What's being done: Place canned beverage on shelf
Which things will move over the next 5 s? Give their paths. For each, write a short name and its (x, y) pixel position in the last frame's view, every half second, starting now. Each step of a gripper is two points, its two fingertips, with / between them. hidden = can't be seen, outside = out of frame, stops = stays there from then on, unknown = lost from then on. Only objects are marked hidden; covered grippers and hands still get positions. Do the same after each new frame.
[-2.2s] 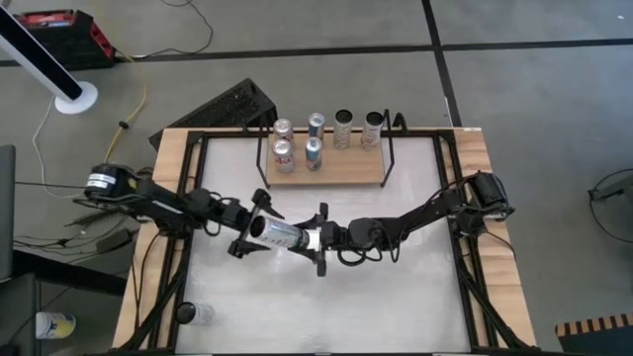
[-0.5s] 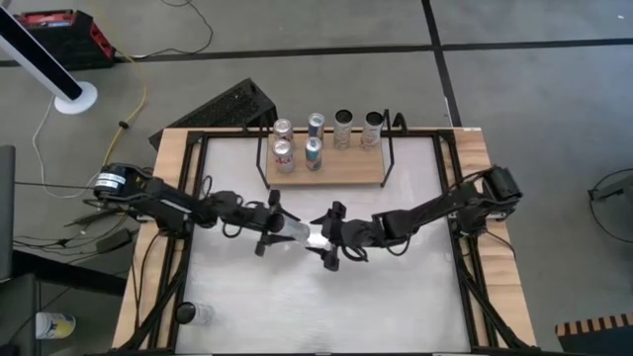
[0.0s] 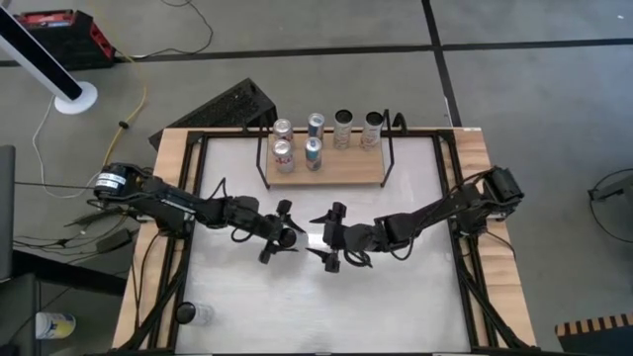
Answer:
silver can with black top: (291, 241) (292, 241) (292, 241) (292, 241) (292, 241) (292, 240) (294, 235) (295, 231) (307, 225) (330, 201) (340, 176)
robot's left gripper: (306, 233)/(301, 249) (306, 233)/(301, 248) (306, 233)/(301, 248) (306, 233)/(301, 248) (306, 233)/(301, 248) (306, 233)/(301, 248) (307, 224)/(304, 240) (308, 219)/(306, 235) (306, 216)/(303, 240) (293, 203)/(292, 228) (289, 209)/(284, 235)
robot's right gripper: (306, 248)/(310, 222) (297, 246)/(298, 220) (288, 250)/(288, 223) (289, 247)/(289, 220) (288, 247)/(289, 219) (289, 248)/(289, 221) (289, 245)/(288, 218) (289, 240)/(288, 214) (297, 234)/(297, 215) (332, 193)/(337, 176) (332, 176)/(337, 159)

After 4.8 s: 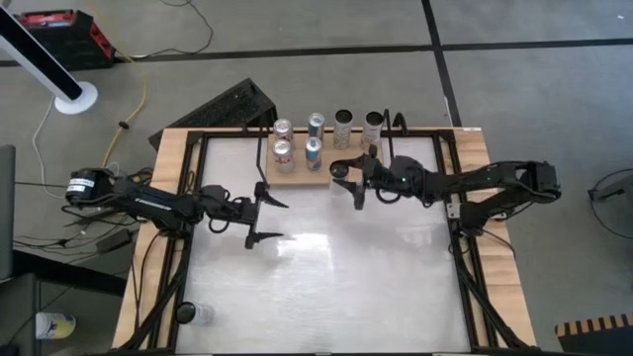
silver can with black top: (339, 178) (340, 173) (342, 171) (345, 164) (344, 158) stops
robot's left gripper: (289, 207)/(285, 233) (288, 219)/(279, 244) (264, 214)/(257, 241) stops
robot's right gripper: (333, 179)/(338, 163) (333, 172)/(339, 156) (336, 170)/(341, 154) (338, 164)/(344, 149) (335, 156)/(342, 141) (334, 152)/(342, 138) (333, 154)/(340, 139) (333, 155)/(340, 141) (334, 161)/(342, 144) (334, 159)/(343, 142) (336, 154)/(345, 136)

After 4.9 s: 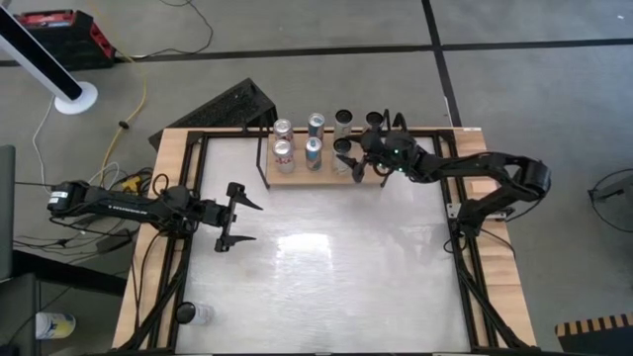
silver can with black top: (195, 313) (195, 313) (195, 313) (195, 313) (195, 313) (195, 313) (195, 313) (195, 313) (195, 313) (196, 312) (221, 288)
robot's left gripper: (262, 210)/(256, 237) (262, 210)/(256, 237) (262, 210)/(256, 237) (263, 211)/(256, 239) (259, 245)/(240, 269) (220, 299)/(193, 319) (205, 309)/(179, 331) (201, 318)/(174, 339) (203, 312)/(177, 330) (205, 310)/(186, 325) (209, 303)/(194, 316)
robot's right gripper: (336, 155)/(345, 137) (335, 151)/(343, 131) (319, 177)/(322, 153) (322, 250)/(322, 223) (317, 291)/(317, 265) (306, 285)/(308, 260) (301, 278)/(302, 253) stops

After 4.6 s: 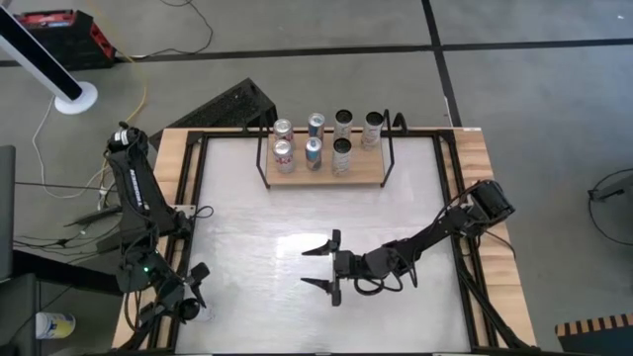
silver can with black top: (197, 311) (227, 283) (257, 254) (284, 232) (289, 244) (288, 255) (288, 252) (295, 252) stops
robot's left gripper: (204, 311)/(188, 324) (214, 297)/(199, 311) (254, 249)/(245, 266) (285, 214)/(278, 232) (291, 233)/(282, 250) (294, 244)/(285, 259) (293, 242)/(284, 257) (298, 238)/(287, 257) (293, 234)/(283, 254) (281, 252)/(277, 260) (284, 260)/(284, 260)
robot's right gripper: (301, 279)/(302, 254) (303, 273)/(305, 248) (325, 231)/(327, 208) (360, 209)/(356, 186) (343, 245)/(338, 224) (339, 265)/(333, 245) (335, 261)/(329, 240) (335, 261)/(329, 239) (322, 261)/(317, 239) (317, 260)/(315, 242) (312, 238)/(312, 238)

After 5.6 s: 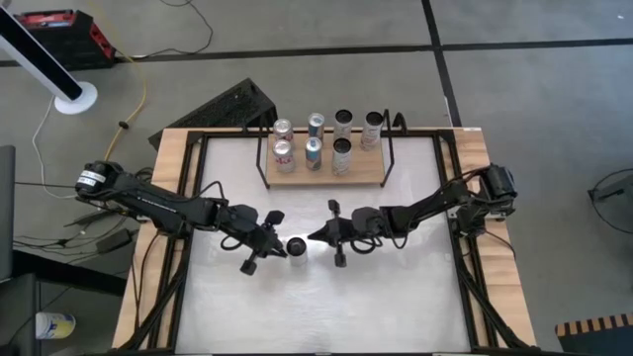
robot's right gripper: (307, 237)/(307, 237) (308, 244)/(308, 244) (310, 256)/(310, 256) (313, 251)/(313, 251) (310, 246)/(310, 245) (313, 258)/(313, 257) (318, 263)/(318, 262) (317, 269)/(317, 269) (312, 262)/(312, 262) (312, 256)/(312, 255) (311, 247)/(311, 247)

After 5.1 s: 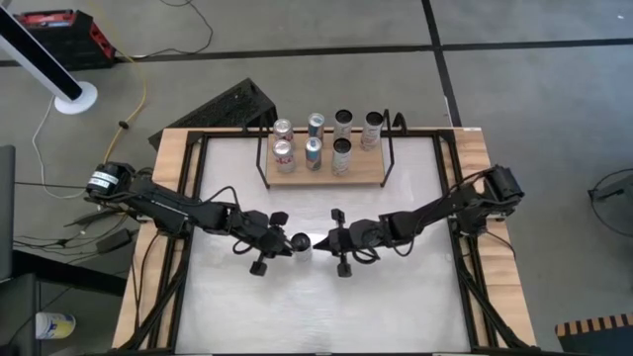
silver can with black top: (302, 248) (301, 248) (301, 247) (301, 247) (301, 247) (301, 247) (301, 247) (301, 247) (301, 247) (303, 246) (339, 213)
robot's left gripper: (293, 255)/(293, 255) (281, 246)/(281, 246) (264, 229)/(264, 229) stops
robot's right gripper: (313, 248)/(313, 247) (318, 245)/(318, 243) (307, 249)/(306, 240) (301, 255)/(300, 229) (299, 257)/(297, 229) (301, 260)/(298, 233) (298, 259)/(296, 233) (298, 260)/(295, 233) (297, 259)/(294, 233) (298, 253)/(296, 233) (332, 219)/(331, 199)

